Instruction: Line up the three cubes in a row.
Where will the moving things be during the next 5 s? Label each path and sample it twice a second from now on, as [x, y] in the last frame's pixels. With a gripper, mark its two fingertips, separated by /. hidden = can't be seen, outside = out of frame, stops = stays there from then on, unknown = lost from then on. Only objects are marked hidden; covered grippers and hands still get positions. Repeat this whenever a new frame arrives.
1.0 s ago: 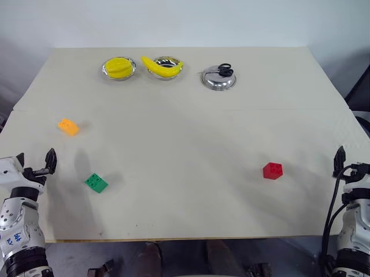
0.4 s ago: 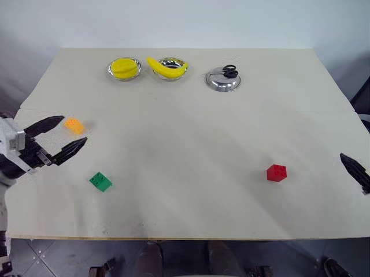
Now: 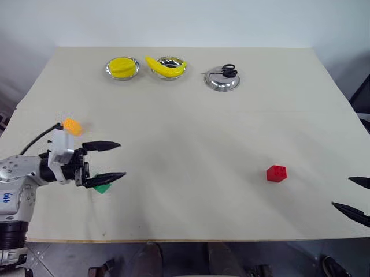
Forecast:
red cube block: [276, 173] [279, 174] [252, 162] [214, 160] [214, 160] [217, 161] [219, 161] [219, 161] [221, 161] stops
green cube block: [101, 184] [101, 182] [97, 186] [93, 186] [93, 186] [97, 184] [98, 183] [98, 183] [136, 174] [187, 161] [182, 158]
orange cube block: [72, 126] [73, 126] [65, 129] [62, 129] [62, 129] [68, 127] [70, 126] [70, 126] [72, 125] [75, 123] [77, 122]
left gripper: [121, 145]/[126, 173] [131, 149]/[135, 178] [130, 151]/[135, 181] [132, 152]/[136, 181] [111, 139]/[123, 166] [53, 175]/[71, 194] [41, 195]/[58, 213] [85, 180]/[101, 195] [135, 168]/[145, 180] [188, 155]/[191, 169] [184, 151]/[186, 165]
right gripper: [332, 202]/[348, 178] [276, 181]/[283, 158] [243, 168]/[249, 154] [210, 167]/[210, 153] [223, 160]/[221, 132] [229, 173]/[225, 141] [231, 189]/[226, 152] [225, 206]/[222, 167] [239, 204]/[238, 168] [258, 200]/[260, 167] [258, 200]/[261, 166]

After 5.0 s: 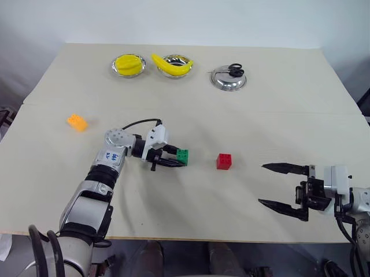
orange cube block: [77, 122] [77, 122] [76, 123] [84, 119] [72, 124] [71, 124] [76, 122] [141, 155] [146, 154] stops
left gripper: [184, 151]/[186, 165] [164, 150]/[169, 165] [116, 145]/[126, 165] [19, 173]/[47, 173] [57, 127]/[80, 130] [65, 125]/[84, 126] [71, 124]/[83, 125] [139, 149]/[141, 162] [145, 148]/[146, 161] [143, 149]/[145, 161] [129, 151]/[131, 168]
right gripper: [258, 200]/[261, 166] [252, 195]/[256, 162] [242, 183]/[245, 152] [229, 179]/[234, 147] [233, 177]/[239, 145] [234, 174]/[242, 144] [234, 174]/[243, 144] [262, 188]/[269, 156] [259, 190]/[265, 159] [256, 190]/[263, 158] [261, 192]/[267, 160]

